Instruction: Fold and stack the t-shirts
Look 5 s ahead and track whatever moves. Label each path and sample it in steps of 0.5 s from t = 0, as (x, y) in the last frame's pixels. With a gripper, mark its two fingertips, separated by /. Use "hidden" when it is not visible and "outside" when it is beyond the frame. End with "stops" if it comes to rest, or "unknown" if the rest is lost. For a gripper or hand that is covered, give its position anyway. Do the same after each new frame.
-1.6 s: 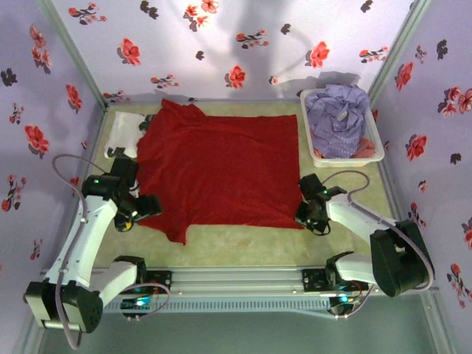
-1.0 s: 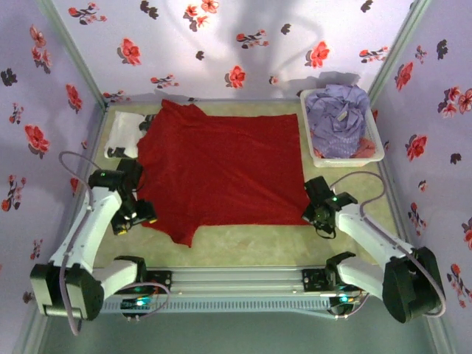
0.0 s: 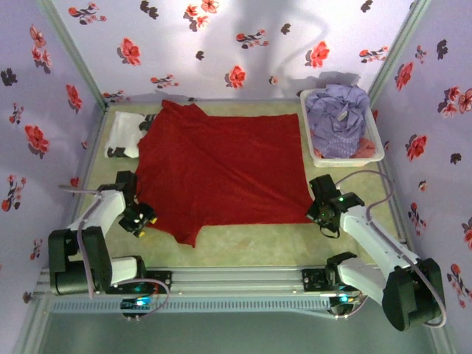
robot's left gripper: (144, 231)/(152, 222) (148, 227)/(148, 227) (131, 222)/(131, 222) (133, 223)/(133, 223) (137, 200)/(138, 200) (137, 186)/(137, 185) (139, 178)/(140, 178) (127, 169)/(137, 161) (127, 204)/(142, 193) (132, 209)/(143, 201) (136, 212)/(145, 206)
robot's right gripper: (319, 218)/(320, 218) (321, 219)/(322, 219) (320, 228)/(320, 228) (318, 225)/(319, 225) (318, 205)/(318, 205) (313, 191)/(314, 191) (309, 184)/(309, 185) (302, 167)/(314, 171) (263, 177)/(275, 181) (203, 195)/(214, 198) (186, 200)/(195, 203)

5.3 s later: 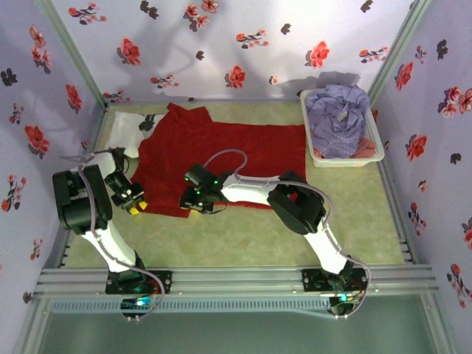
robot's left gripper: (139, 211)/(143, 208) (139, 205)/(140, 205) (135, 171)/(136, 171) (147, 158)/(148, 157) (138, 144)/(149, 135) (160, 159)/(172, 151) (177, 174)/(188, 163) (180, 166)/(193, 156) (188, 173)/(200, 162) (193, 164)/(203, 153) (193, 138)/(202, 127)
robot's right gripper: (184, 207)/(192, 209) (186, 208)/(186, 208) (193, 172)/(193, 172) (200, 157)/(200, 157) (211, 151)/(221, 154) (229, 158)/(240, 162) (233, 169)/(244, 172) (235, 170)/(245, 174) (236, 171)/(247, 174) (239, 171)/(250, 175) (243, 176)/(254, 180)

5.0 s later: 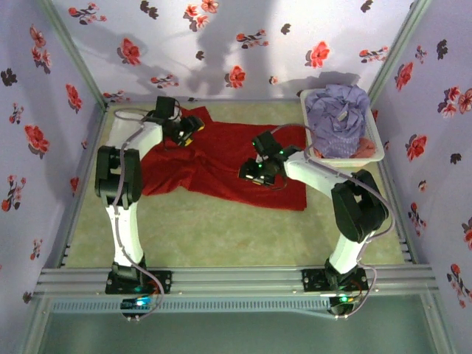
robot's left gripper: (193, 138)/(202, 127) (177, 153)/(188, 141) (176, 158)/(187, 145) (176, 162)/(188, 147) (176, 148)/(188, 134) (181, 134)/(188, 116) (160, 159)/(178, 147) (154, 193)/(166, 187) (139, 196)/(151, 189) (137, 196)/(149, 190) (138, 197)/(145, 194)
robot's right gripper: (243, 176)/(254, 180) (243, 177)/(254, 180) (243, 177)/(254, 180) (243, 177)/(254, 180) (243, 177)/(254, 180) (245, 179)/(256, 182) (254, 187)/(264, 191) (269, 202)/(277, 205) (284, 206)/(292, 210) (294, 209)/(301, 212) (288, 202)/(288, 203)

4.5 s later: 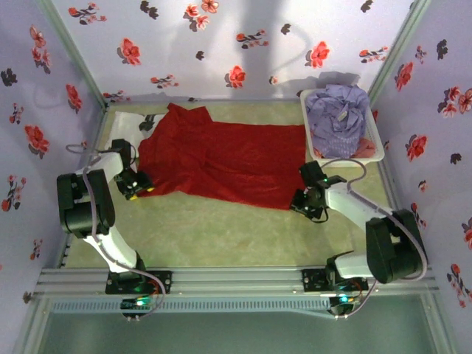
red t-shirt: (222, 159) (222, 161) (223, 163) (223, 164) (223, 164) (223, 164) (223, 172) (223, 184) (224, 186) (225, 189) (225, 194)
robot's left gripper: (137, 196)/(149, 190) (138, 197)/(145, 193) (137, 198)/(142, 195) (135, 202)/(139, 199) (144, 182)/(144, 182) (171, 185)/(171, 185) (171, 195)/(171, 195) (163, 212)/(163, 212) (168, 192)/(168, 192) (168, 199)/(169, 199) (166, 214)/(166, 214)
robot's right gripper: (294, 209)/(301, 213) (288, 202)/(288, 203) (292, 210)/(293, 210) (304, 227)/(305, 227) (293, 203)/(293, 204) (274, 198)/(274, 198) (278, 210)/(278, 210) (285, 217)/(285, 217) (276, 206)/(277, 206) (278, 213)/(279, 213) (285, 227)/(286, 227)

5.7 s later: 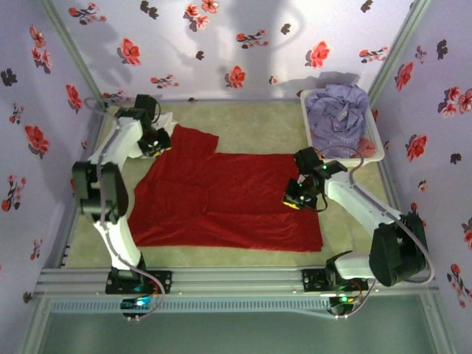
red t-shirt: (224, 197) (224, 197) (224, 197) (224, 197) (224, 196) (226, 200) (226, 200) (226, 201) (226, 202) (225, 205) (225, 208)
robot's left gripper: (160, 152)/(167, 148) (168, 132)/(177, 129) (174, 135)/(184, 133) (179, 133)/(182, 133) (182, 126)/(182, 126) (176, 141)/(177, 141) (173, 145)/(174, 145) (173, 149)/(173, 149) (169, 152)/(170, 152) (162, 151)/(162, 151) (154, 156)/(155, 156)
robot's right gripper: (287, 202)/(290, 204) (286, 194)/(289, 195) (289, 196)/(292, 198) (293, 197)/(297, 199) (300, 176)/(307, 179) (296, 147)/(303, 150) (287, 144)/(294, 149) (282, 150)/(288, 154) (282, 153)/(285, 155) (287, 156)/(288, 157) (293, 161)/(294, 162)

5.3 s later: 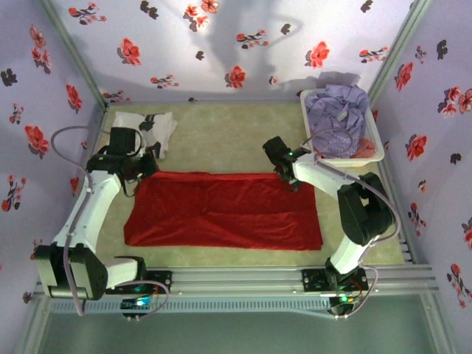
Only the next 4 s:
robot's left gripper: (151, 167)/(152, 167) (151, 175)/(151, 175) (148, 174)/(149, 173) (146, 157)/(146, 157) (149, 182)/(150, 182) (150, 198)/(150, 198) (144, 215)/(156, 209) (165, 194)/(180, 189) (184, 191)/(188, 190)
robot's right gripper: (294, 173)/(295, 174) (296, 195)/(297, 196) (297, 196)/(298, 196) (294, 195)/(294, 196) (286, 196)/(296, 203) (301, 191)/(314, 200) (297, 185)/(311, 194) (295, 180)/(309, 188) (295, 183)/(309, 191)

